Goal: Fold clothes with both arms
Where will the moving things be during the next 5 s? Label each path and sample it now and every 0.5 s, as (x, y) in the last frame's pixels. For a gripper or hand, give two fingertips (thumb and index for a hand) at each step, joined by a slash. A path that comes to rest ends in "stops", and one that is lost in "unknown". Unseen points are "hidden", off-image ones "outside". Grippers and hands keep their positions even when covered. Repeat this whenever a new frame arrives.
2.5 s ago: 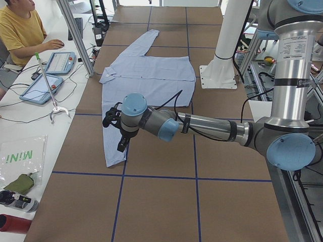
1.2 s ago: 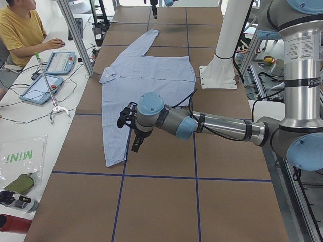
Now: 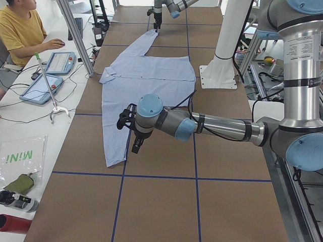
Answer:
robot's left gripper: (136, 150)/(143, 134) (136, 149)/(143, 133) (136, 149)/(143, 133) (136, 149)/(143, 133) (135, 149)/(143, 133) (135, 149)/(143, 133) (135, 149)/(143, 133) (135, 148)/(143, 133) (135, 148)/(143, 132) (134, 150)/(141, 134) (127, 160)/(131, 145)
robot's right gripper: (157, 33)/(160, 30) (158, 33)/(159, 31) (156, 31)/(156, 31) (147, 34)/(147, 34) (137, 51)/(137, 51) (131, 65)/(131, 65) (132, 73)/(132, 73) (133, 75)/(133, 75) (133, 77)/(135, 76) (132, 76)/(138, 73) (137, 68)/(143, 66)

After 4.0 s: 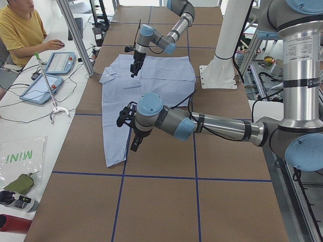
light blue striped shirt: (141, 91) (141, 91) (141, 91) (141, 91) (141, 91) (141, 91) (141, 90) (142, 88) (144, 85) (145, 83) (147, 81)
robot's left gripper: (135, 148)/(143, 132) (133, 151)/(140, 135) (127, 160)/(130, 145) (122, 158)/(124, 144) (121, 161)/(123, 150) (120, 163)/(121, 154) (120, 159)/(120, 157) (114, 141)/(114, 141) (114, 104)/(114, 104) (126, 69)/(126, 68) (138, 55)/(138, 55)
robot's right gripper: (133, 77)/(135, 76) (132, 76)/(138, 73) (137, 68)/(143, 66) (137, 66)/(143, 64) (138, 64)/(143, 63) (138, 64)/(143, 63) (138, 64)/(143, 63) (139, 62)/(144, 61) (141, 52)/(145, 51) (141, 42)/(145, 41) (141, 40)/(145, 38)

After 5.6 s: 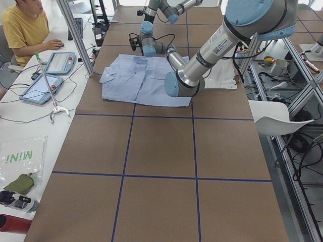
robot's left gripper: (143, 55)/(142, 53) (147, 56)/(144, 46) (153, 66)/(151, 54) (153, 73)/(151, 62) (152, 76)/(150, 65) (152, 77)/(150, 66) (152, 77)/(150, 66) (152, 77)/(149, 66) (153, 78)/(150, 67) (166, 91)/(163, 79) (178, 104)/(175, 94)
robot's right gripper: (142, 38)/(146, 37) (147, 42)/(151, 41) (167, 55)/(173, 52) (182, 60)/(187, 57) (183, 59)/(189, 55) (185, 58)/(188, 56) (185, 59)/(189, 56) (186, 59)/(189, 57) (188, 58)/(188, 58) stops

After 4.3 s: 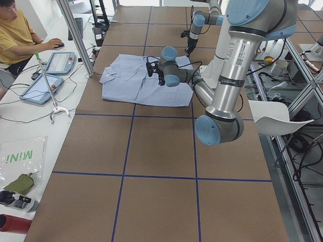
light blue striped shirt: (148, 81) (148, 81) (148, 81) (148, 81) (148, 81) (148, 80) (148, 78) (148, 77) (146, 77) (142, 77) (140, 76)
hand on the left: (57, 41)/(62, 42) (56, 41)/(62, 42) (56, 41)/(61, 42) (50, 39)/(55, 40) (41, 35)/(46, 38) (35, 40)/(40, 42) (30, 48)/(35, 50) (25, 56)/(30, 58) (24, 58)/(29, 60) stops
hand on the right: (39, 43)/(43, 43) (39, 43)/(43, 43) (39, 43)/(43, 43) (40, 40)/(43, 42) (40, 36)/(44, 39) (40, 36)/(44, 39) (39, 38)/(43, 41) stops
robot's left gripper: (160, 85)/(157, 73) (175, 101)/(172, 90) (183, 106)/(180, 96) (186, 107)/(183, 99) (187, 108)/(185, 102) (186, 104)/(186, 104) (189, 98)/(189, 98) (192, 91)/(192, 90) (190, 86)/(190, 86) (177, 79)/(176, 79) (172, 75)/(172, 75)
robot's right gripper: (188, 57)/(188, 57) (188, 57)/(188, 57) (188, 57)/(188, 56) (188, 57)/(188, 57) (188, 57)/(188, 57) (188, 57)/(189, 57) (188, 55)/(188, 55) (189, 51)/(189, 51) (184, 48)/(184, 48) (178, 44)/(178, 44) (171, 37)/(171, 37)

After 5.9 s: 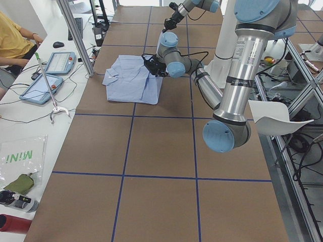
light blue striped shirt: (137, 75) (135, 76) (134, 77) (132, 77) stops
hand on the left: (24, 59)/(29, 61) (24, 59)/(29, 61) (23, 59)/(28, 61) (23, 59)/(28, 62) (20, 64)/(24, 67) (20, 64)/(24, 68) (20, 64)/(24, 68) (20, 63)/(25, 66) (30, 47)/(35, 50) (41, 37)/(46, 40) (54, 40)/(59, 42)
robot's left gripper: (156, 76)/(156, 76) (147, 80)/(147, 79) (134, 86)/(133, 86) (123, 90)/(123, 90) (117, 92)/(117, 92) (113, 95)/(113, 95) (112, 96)/(112, 96) (112, 96)/(112, 96) (111, 96)/(111, 96) (110, 98)/(109, 96) (109, 97)/(108, 94)
robot's right gripper: (163, 33)/(163, 33) (153, 35)/(153, 35) (143, 38)/(143, 38) (136, 44)/(136, 44) (132, 47)/(132, 47) (129, 50)/(129, 50) (127, 51)/(127, 51) (123, 51)/(123, 51) (123, 52)/(123, 52) (122, 52)/(123, 52) (126, 49)/(130, 50)

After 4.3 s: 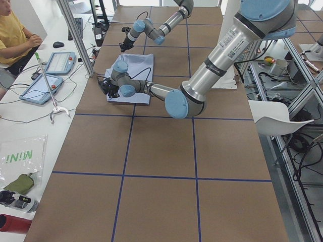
light blue striped shirt: (130, 79) (130, 79) (130, 79) (130, 79) (130, 79) (131, 78) (135, 77) (140, 75) (159, 69) (172, 66) (172, 66)
hand on the left: (37, 36)/(42, 39) (49, 39)/(55, 41) (59, 42)/(65, 43) (59, 42)/(65, 43) (59, 41)/(65, 43) (61, 38)/(67, 39) (68, 30)/(74, 30) (74, 22)/(81, 21) (74, 22)/(81, 21) (72, 24)/(79, 24) (67, 31)/(74, 31)
robot's left gripper: (110, 97)/(110, 96) (109, 97)/(108, 94) (110, 97)/(108, 95) (110, 99)/(109, 97) (111, 100)/(109, 98) (110, 102)/(109, 100) (110, 104)/(109, 101) (112, 98)/(111, 95) (129, 93)/(127, 89) (152, 90)/(149, 86) (165, 87)/(161, 82)
robot's right gripper: (123, 52)/(123, 52) (121, 50)/(125, 50) (139, 49)/(143, 49) (149, 52)/(153, 53) (152, 56)/(156, 56) (151, 56)/(154, 56) (151, 54)/(151, 54) (165, 52)/(165, 52) (196, 52)/(196, 52) (203, 49)/(205, 48) (181, 40)/(189, 38)

